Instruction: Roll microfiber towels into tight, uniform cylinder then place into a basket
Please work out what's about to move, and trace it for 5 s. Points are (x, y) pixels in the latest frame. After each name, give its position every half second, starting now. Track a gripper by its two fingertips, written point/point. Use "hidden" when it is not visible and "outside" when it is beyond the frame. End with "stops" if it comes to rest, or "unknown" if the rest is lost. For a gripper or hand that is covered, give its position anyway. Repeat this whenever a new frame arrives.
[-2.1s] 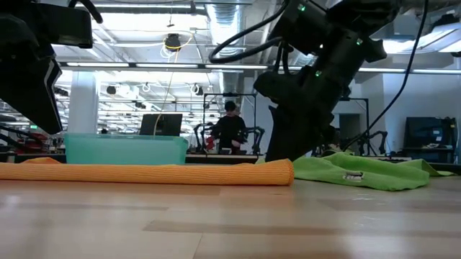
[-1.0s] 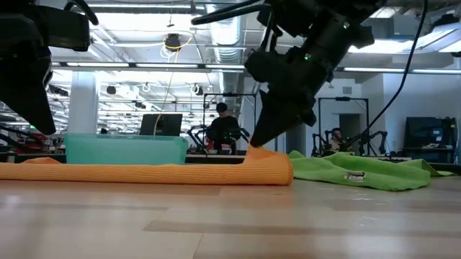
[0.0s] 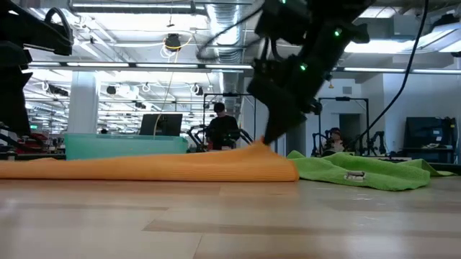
orange microfiber towel: (155, 168) (154, 168) (154, 168) (153, 168) (153, 168) (153, 168) (153, 168) (153, 168) (152, 168) (145, 168) (131, 161)
robot's left gripper: (29, 127)/(29, 130) (48, 126)/(51, 130) (84, 70)/(88, 64) (73, 88)/(80, 84) (77, 100)/(85, 101) (82, 123)/(87, 124) (55, 155)/(60, 157) (50, 160)/(54, 162) (47, 160)/(47, 160) (49, 143)/(49, 143) (36, 114)/(36, 114)

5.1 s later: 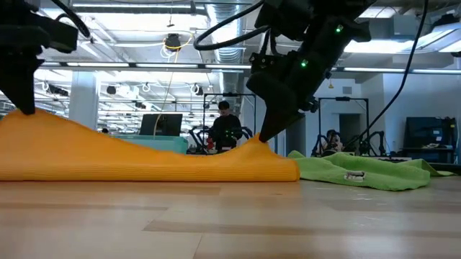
orange microfiber towel: (128, 160) (128, 156) (128, 157) (139, 164) (146, 169) (146, 169) (143, 174) (139, 181) (127, 185) (102, 185) (134, 185)
robot's left gripper: (32, 111)/(32, 111) (37, 114)/(37, 114) (31, 116)/(31, 116) (30, 115)/(34, 116) (92, 105)/(95, 101) (163, 118)/(170, 116) (204, 155)/(210, 151) (170, 182)/(171, 180) (51, 168)/(37, 166) (25, 125)/(15, 128) (57, 170)/(52, 175)
robot's right gripper: (261, 139)/(262, 139) (260, 142)/(261, 142) (260, 143)/(260, 143) (258, 144)/(263, 143) (269, 98)/(273, 99) (298, 96)/(300, 97) (303, 97)/(305, 97) (301, 96)/(303, 96) stops

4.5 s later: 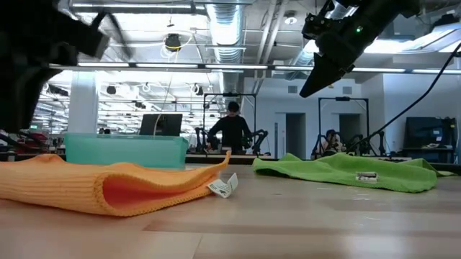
orange microfiber towel: (102, 185) (134, 185) (166, 186) (179, 186) (179, 186) (164, 188) (129, 187) (91, 184) (76, 183) (76, 183) (80, 185)
robot's left gripper: (25, 125)/(15, 128) (57, 170)/(52, 175) (138, 166)/(134, 171) (168, 134)/(166, 138) (190, 126)/(190, 126) (147, 179)/(141, 181) (62, 170)/(47, 172) (76, 103)/(59, 102) (22, 59)/outside (22, 70)/(1, 67) (93, 125)/(88, 131)
robot's right gripper: (301, 96)/(303, 96) (299, 94)/(301, 95) (299, 94)/(301, 95) (299, 94)/(301, 95) (299, 94)/(301, 95) (299, 95)/(302, 96) (299, 95)/(301, 96) (296, 91)/(298, 92) (288, 38)/(285, 47) (265, 52)/(260, 57) (256, 70)/(254, 74)

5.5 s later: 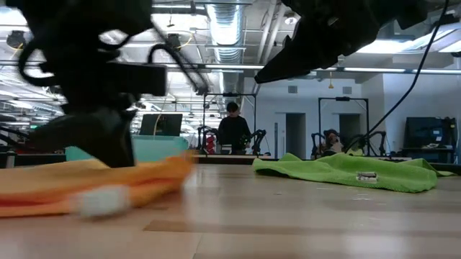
orange microfiber towel: (88, 186) (144, 190) (153, 188) (161, 187) (161, 187) (161, 188) (164, 186) (180, 178) (185, 160) (193, 159) (195, 152)
robot's left gripper: (137, 169)/(134, 175) (194, 169)/(195, 173) (177, 127)/(175, 131) (158, 99)/(148, 99) (110, 142)/(43, 138) (118, 204)/(53, 228) (120, 200)/(101, 209) (138, 185)/(137, 186) (158, 142)/(158, 143) (174, 136)/(174, 137) (159, 141)/(159, 141)
robot's right gripper: (259, 77)/(257, 81) (266, 88)/(263, 90) (269, 81)/(264, 83) (291, 27)/(276, 36) (266, 51)/(249, 58) (269, 81)/(244, 85) (285, 147)/(252, 144) (288, 164)/(253, 161) (284, 185)/(261, 181) (285, 190)/(267, 186) (275, 185)/(274, 184)

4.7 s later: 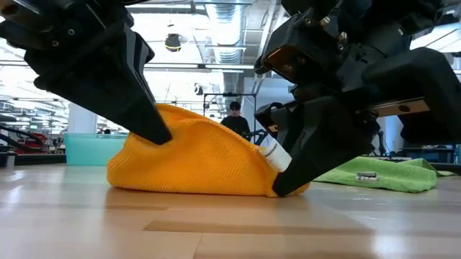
orange microfiber towel: (197, 158) (193, 148) (195, 98) (189, 89) (181, 113) (176, 147) (185, 150) (184, 151) (187, 155) (191, 158) (196, 161)
robot's left gripper: (178, 133)/(178, 133) (142, 129)/(142, 129) (128, 18)/(128, 17) outside (118, 19)/(118, 19) (140, 94)/(140, 94) (154, 102)/(154, 102) (157, 111)/(157, 112) (150, 129)/(150, 129) (161, 131)/(161, 131) (165, 137)/(165, 138)
robot's right gripper: (280, 189)/(270, 187) (274, 153)/(273, 153) (312, 20)/(311, 21) outside (269, 56)/(269, 57) (244, 118)/(243, 118) (239, 134)/(239, 134) (243, 134)/(243, 134) (249, 133)/(248, 133) (240, 135)/(240, 135) (243, 147)/(243, 147)

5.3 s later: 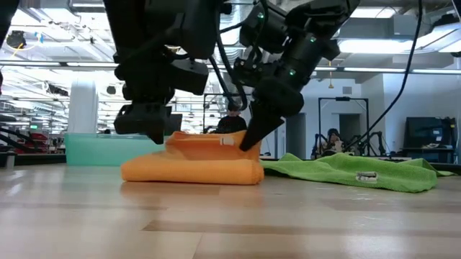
orange microfiber towel: (199, 162) (211, 162) (212, 165) (212, 166) (216, 166) (218, 165) (218, 166) (218, 167) (216, 168) (211, 168) (211, 168)
robot's left gripper: (161, 135)/(159, 141) (125, 120)/(122, 129) (124, 120)/(122, 128) (146, 155)/(144, 164) (171, 144)/(172, 150) (169, 134)/(169, 140) (195, 105)/(198, 107) (184, 146)/(187, 148) (169, 155)/(171, 158) (162, 152)/(163, 155) (173, 140)/(175, 143)
robot's right gripper: (243, 148)/(243, 148) (242, 147)/(242, 147) (242, 143)/(245, 142) (268, 131)/(265, 134) (240, 124)/(240, 129) (236, 126)/(236, 128) (232, 121)/(232, 121) (224, 147)/(224, 147) (233, 157)/(233, 157) (237, 153)/(237, 153) (245, 139)/(245, 139)

